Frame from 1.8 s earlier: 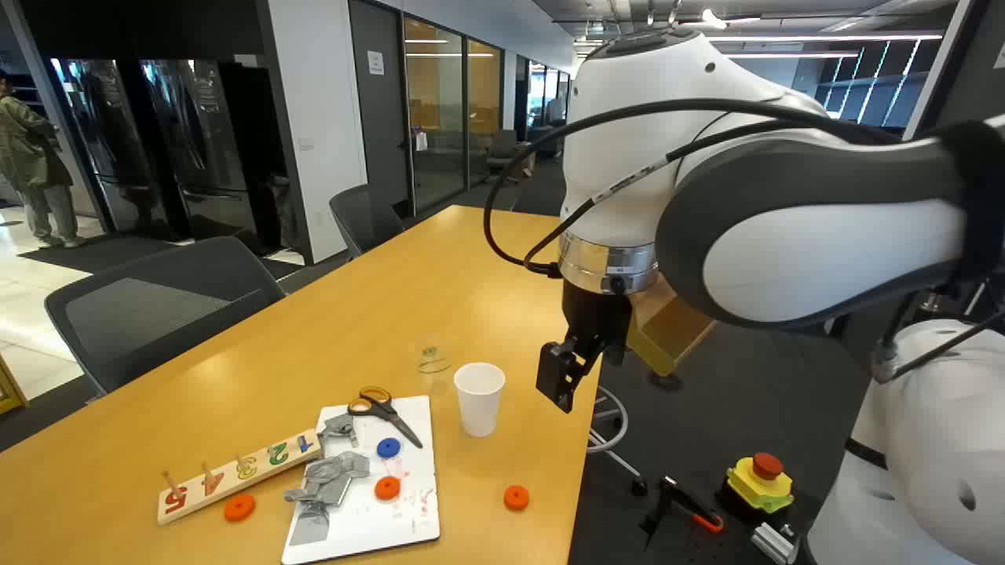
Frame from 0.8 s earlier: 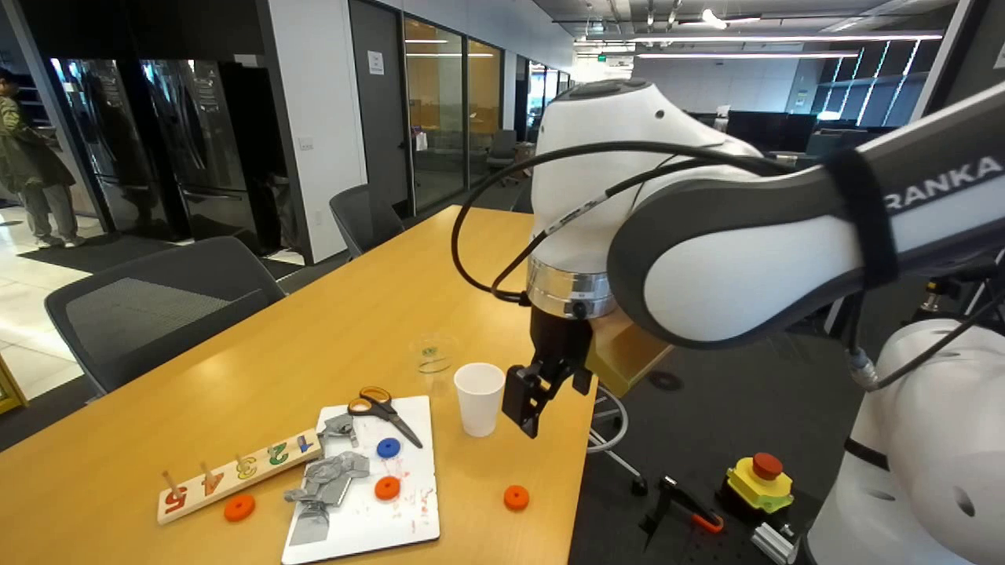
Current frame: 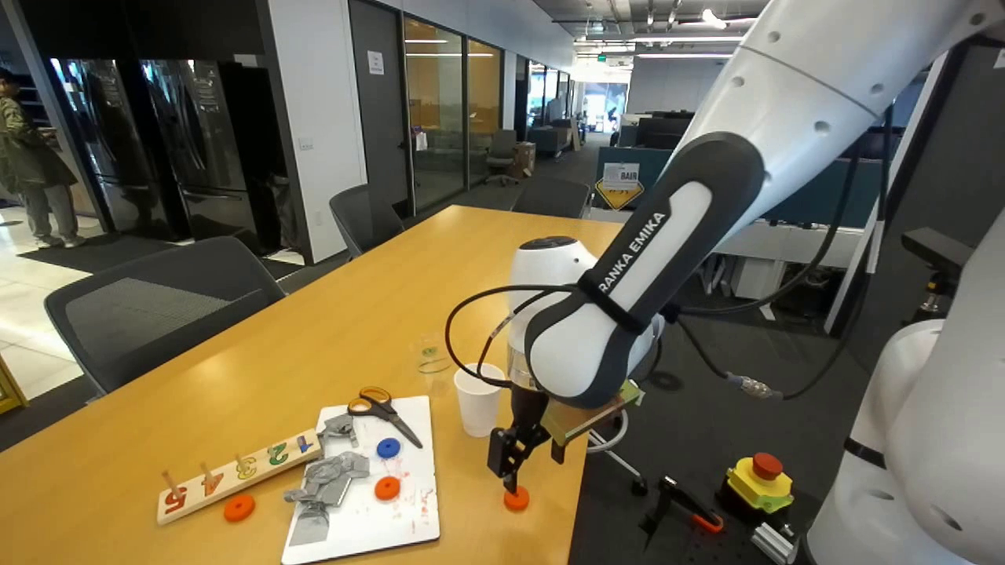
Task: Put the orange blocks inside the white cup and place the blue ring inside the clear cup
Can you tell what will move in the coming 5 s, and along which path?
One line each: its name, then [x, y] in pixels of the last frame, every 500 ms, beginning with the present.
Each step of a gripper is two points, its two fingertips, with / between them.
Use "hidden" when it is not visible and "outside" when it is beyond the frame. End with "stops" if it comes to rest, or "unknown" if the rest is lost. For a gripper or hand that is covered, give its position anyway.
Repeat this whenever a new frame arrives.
orange ring block: [517, 498] [517, 498] [517, 498] [517, 498] [517, 498] [517, 498] [517, 498] [517, 498] [516, 496] [507, 482] [498, 469]
gripper: [555, 459]/[512, 487] [551, 478]/[510, 505] [544, 476]/[506, 507] [538, 471]/[501, 503] [533, 473]/[495, 506] [530, 483]/[489, 514] [536, 480]/[496, 511] [539, 484]/[498, 516] [536, 482]/[495, 512] [529, 488]/[504, 507] [528, 490]/[509, 504]

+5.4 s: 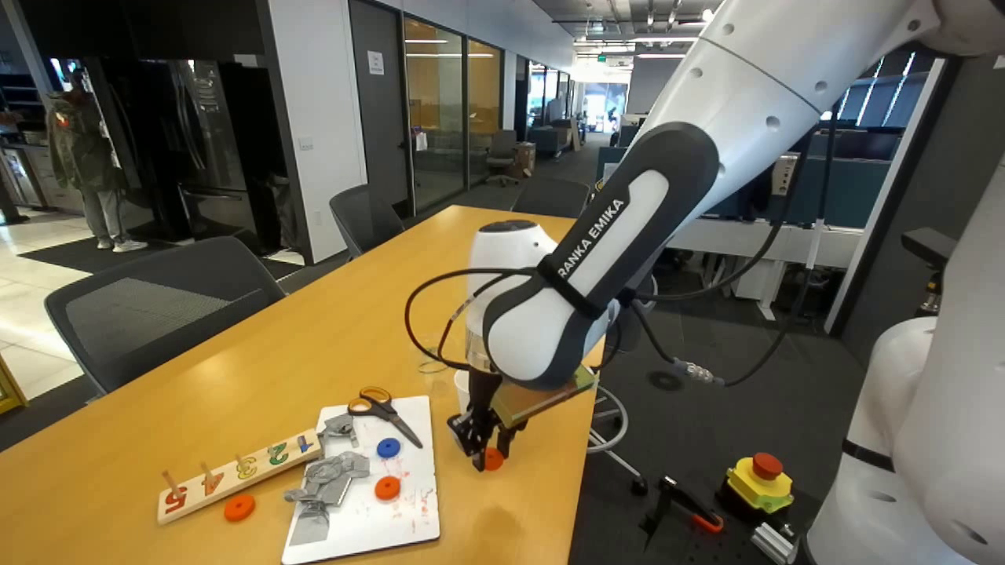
orange ring block: [492, 458] [468, 379] [476, 366] [476, 372] hidden hidden hidden hidden hidden hidden hidden
gripper: [501, 455]/[480, 467] [477, 375]/[456, 382] [486, 364]/[465, 371] [487, 373]/[466, 380] [487, 368]/[461, 377] [483, 355]/[437, 370] [443, 393]/[387, 408] [426, 437]/[370, 444] [412, 439]/[361, 437] [405, 444]/[355, 440] [407, 447]/[357, 444]

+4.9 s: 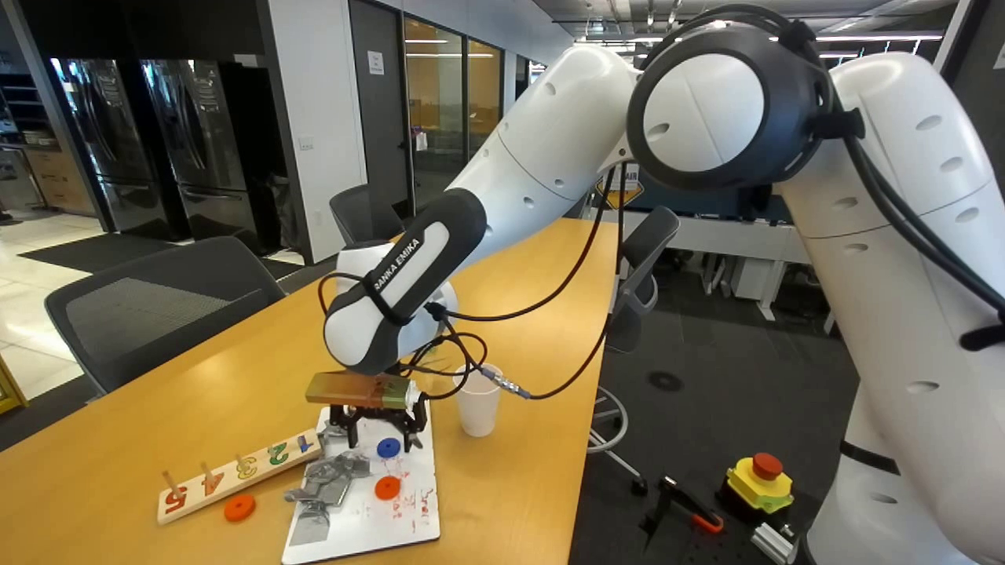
blue ring: [388, 447] [388, 447] [383, 447] [380, 434] [376, 387] [397, 366] [417, 346] [434, 349] [441, 385] [440, 388] hidden
gripper: [407, 448]/[357, 445] [409, 447]/[360, 444] [396, 450]/[373, 449] [393, 441]/[370, 440] [388, 384]/[365, 380] [417, 345]/[396, 341] [438, 336]/[418, 333] [445, 337]/[417, 333] [446, 339]/[400, 334] [426, 403]/[367, 410] [441, 469]/[380, 491]

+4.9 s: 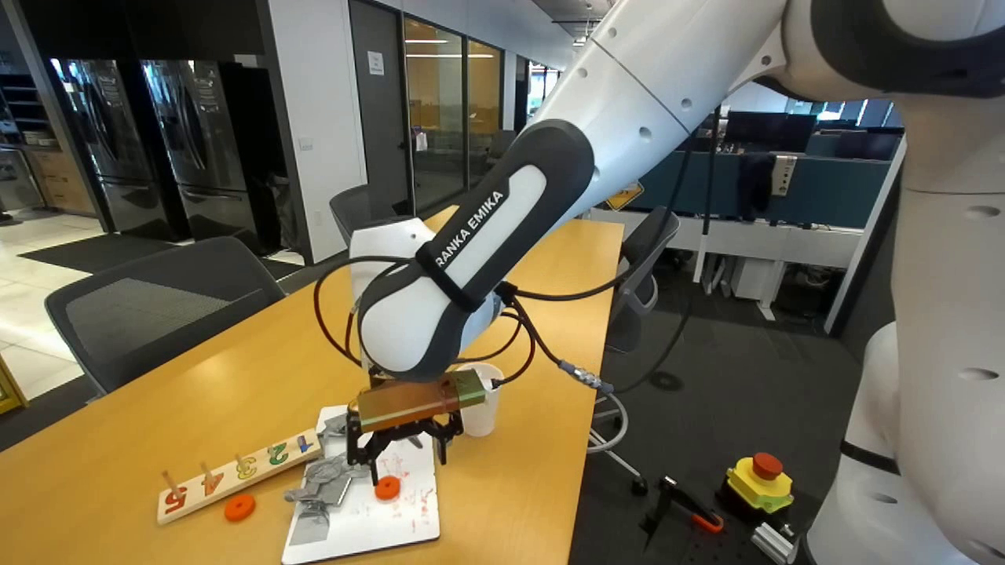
orange ring block: [388, 488] [388, 488] [388, 488] [388, 488] [388, 488] [388, 487] [393, 471] [404, 404] [444, 373] hidden hidden
gripper: [439, 458]/[378, 477] [434, 487]/[377, 512] [425, 480]/[369, 508] [415, 476]/[359, 505] [414, 474]/[359, 501] [410, 482]/[373, 501] [405, 477]/[381, 489] [412, 405]/[388, 413] [461, 371]/[439, 377] [484, 372]/[461, 379] [499, 375]/[467, 383]

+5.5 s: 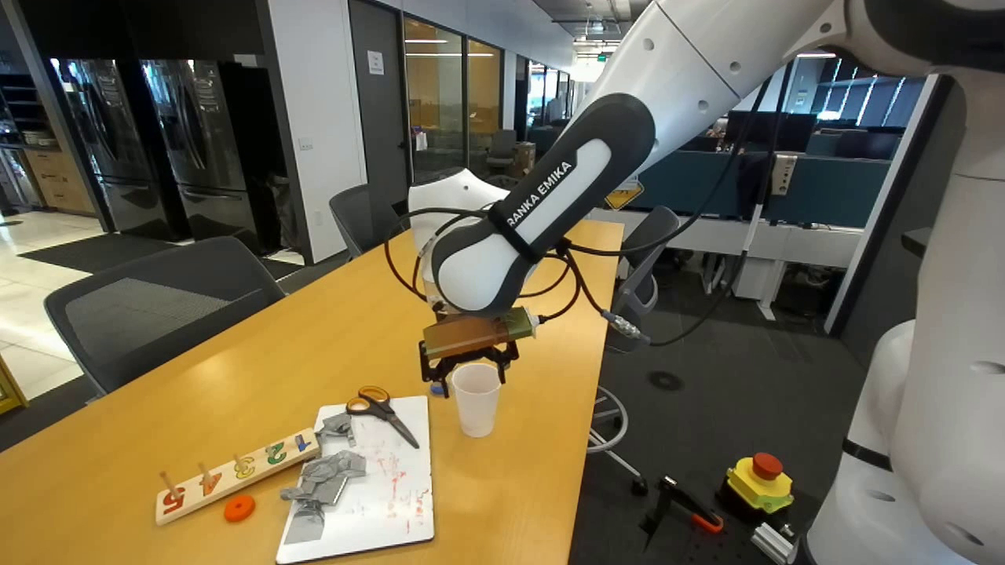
gripper: [500, 379]/[449, 393] [484, 452]/[423, 476] [459, 528]/outside [439, 550]/outside [425, 552]/outside outside outside outside outside outside outside

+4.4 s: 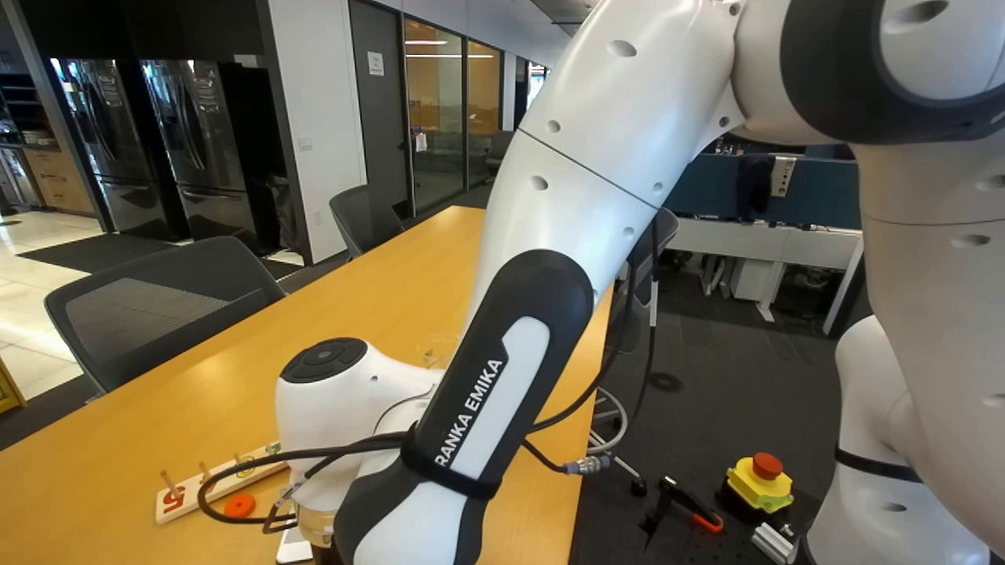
orange ring block: hidden hidden hidden hidden [393, 477] [419, 414] [442, 365] [460, 355] [473, 357] hidden hidden
gripper: outside outside outside [391, 552]/outside [396, 458]/[374, 469] [426, 383]/[406, 389] [449, 357]/[431, 360] [468, 347]/[450, 351] [480, 349]/[463, 353] [491, 356]/[462, 364] [487, 353]/[440, 365]

